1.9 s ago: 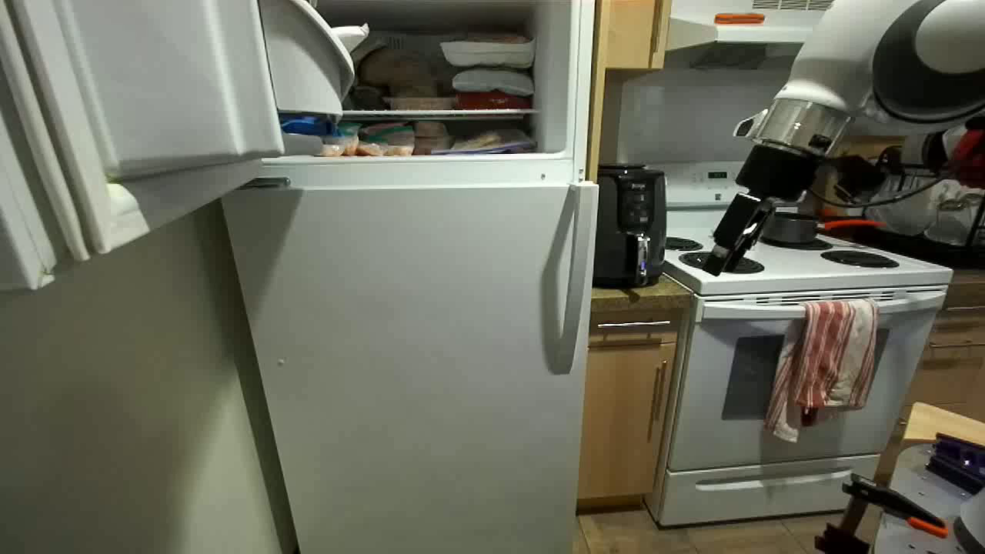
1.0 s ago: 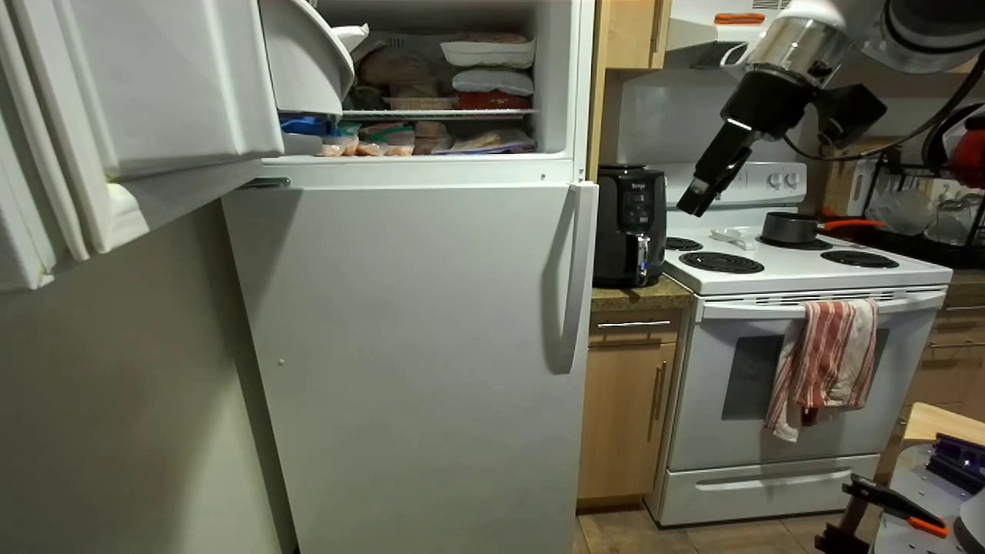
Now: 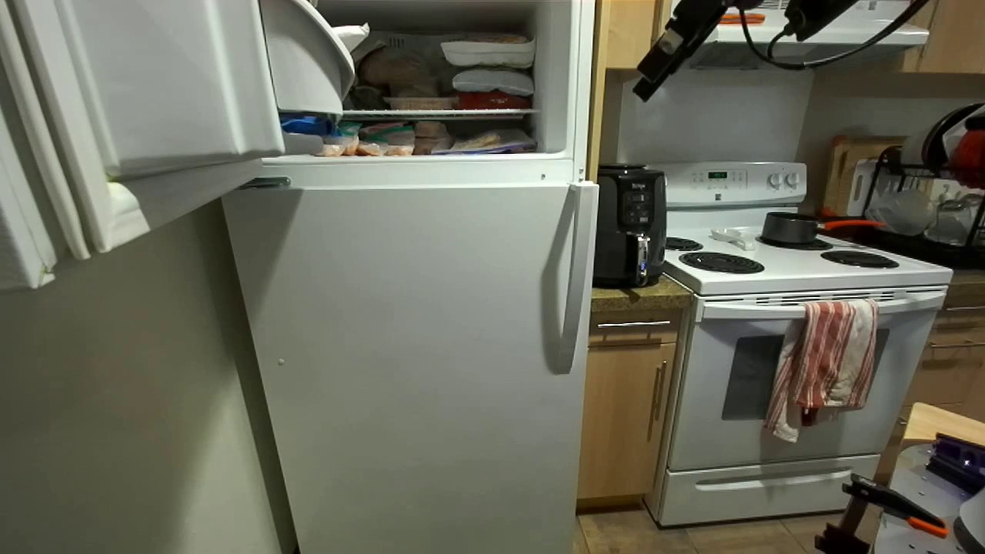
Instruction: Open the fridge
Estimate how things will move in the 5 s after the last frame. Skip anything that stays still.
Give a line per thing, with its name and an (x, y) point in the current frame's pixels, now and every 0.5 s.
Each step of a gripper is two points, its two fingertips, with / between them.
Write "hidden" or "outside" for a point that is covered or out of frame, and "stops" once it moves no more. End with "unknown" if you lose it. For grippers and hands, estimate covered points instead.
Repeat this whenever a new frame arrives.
gripper: (639, 97)/(642, 78) (611, 50)/(618, 24) (587, 16)/outside (573, 1)/outside (573, 1)/outside (573, 1)/outside outside outside outside outside outside

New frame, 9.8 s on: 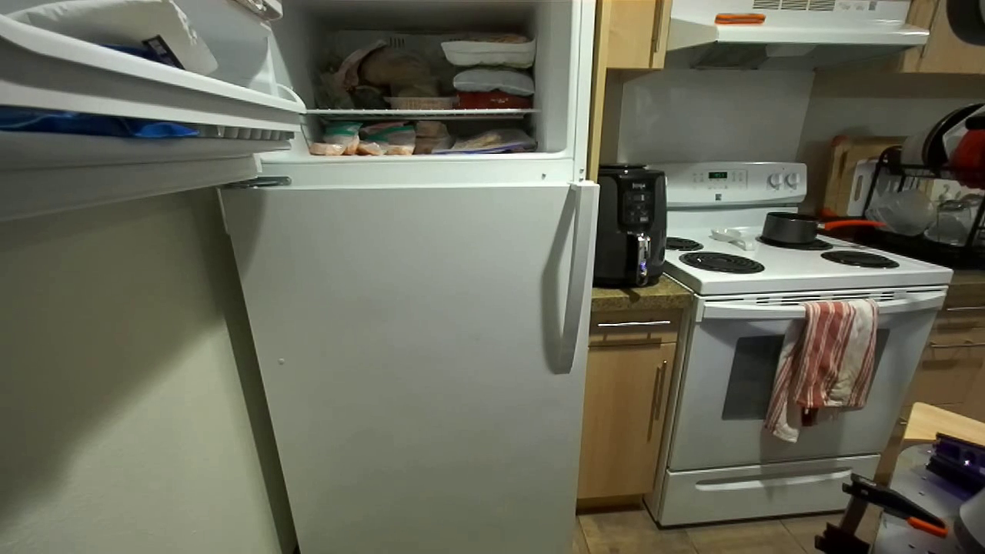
gripper: outside outside outside outside outside outside outside (754, 21)/outside (673, 90)/(770, 55) (595, 130)/(647, 119) (575, 137)/(593, 131)

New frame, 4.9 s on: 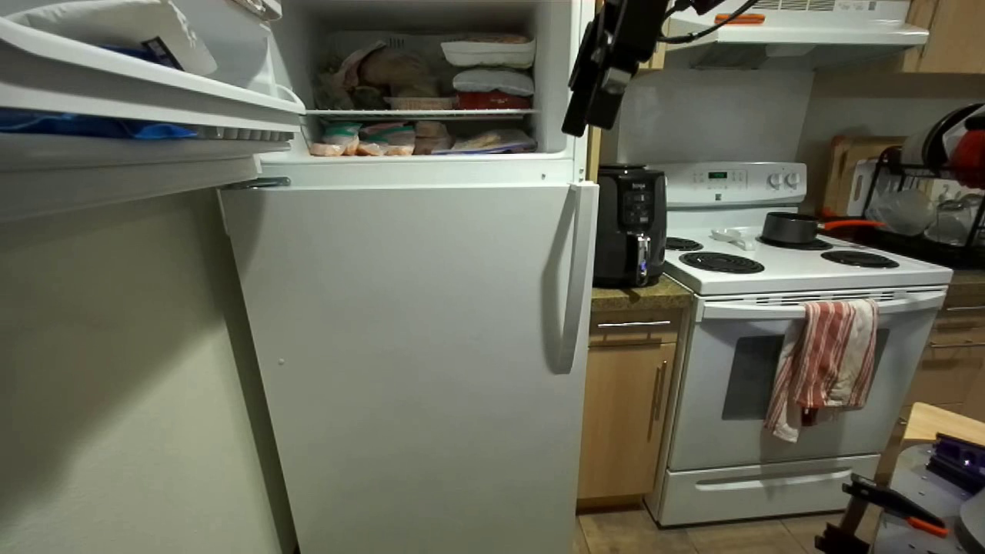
gripper: (573, 135)/(594, 129) (614, 143)/(618, 139) (654, 145)/(650, 141) (666, 164)/(657, 163) (666, 172)/(657, 171) (666, 172)/(656, 171) (667, 177)/(657, 177) (672, 205)/(661, 213) (677, 215)/(664, 228) (673, 216)/(662, 233) (663, 214)/(656, 232)

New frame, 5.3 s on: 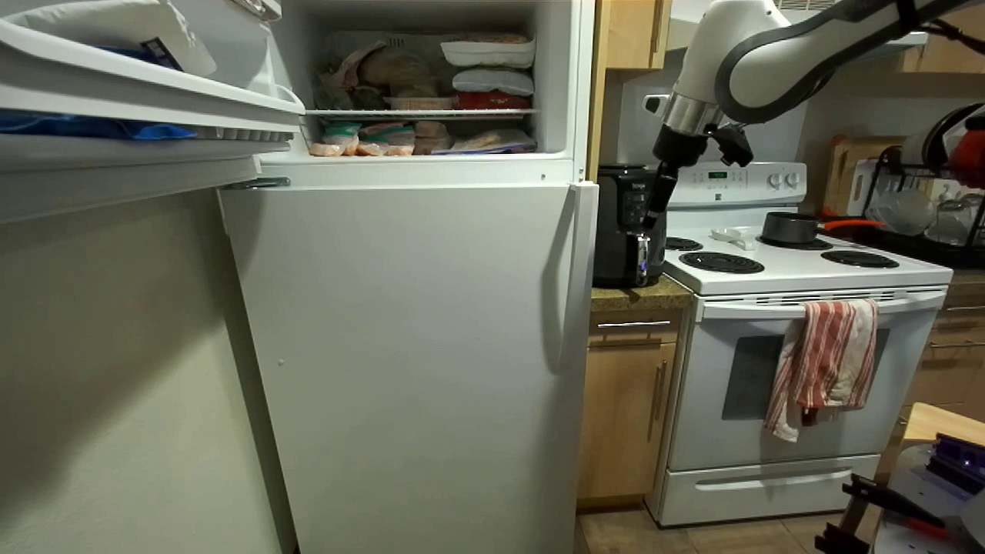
gripper: (651, 207)/(646, 226) (626, 196)/(621, 214) (630, 198)/(623, 212) (625, 198)/(617, 210) (600, 210)/(594, 219) (582, 213)/(579, 222) (576, 209)/(573, 215) (572, 212)/(569, 216) (571, 213)/(566, 218) (571, 213)/(566, 220) (572, 231)/(576, 240)

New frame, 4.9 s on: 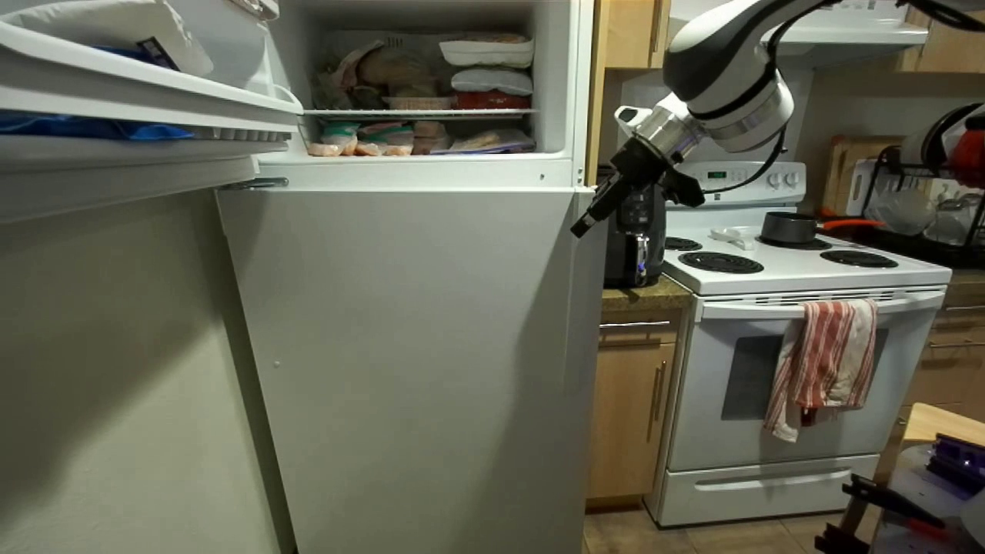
gripper: (572, 227)/(574, 235) (570, 263)/(586, 281) (627, 267)/(662, 292) (700, 236)/(753, 262) (705, 209)/(728, 232) (684, 204)/(684, 225) (639, 210)/(628, 226) (604, 205)/(590, 216) (593, 216)/(580, 226) stops

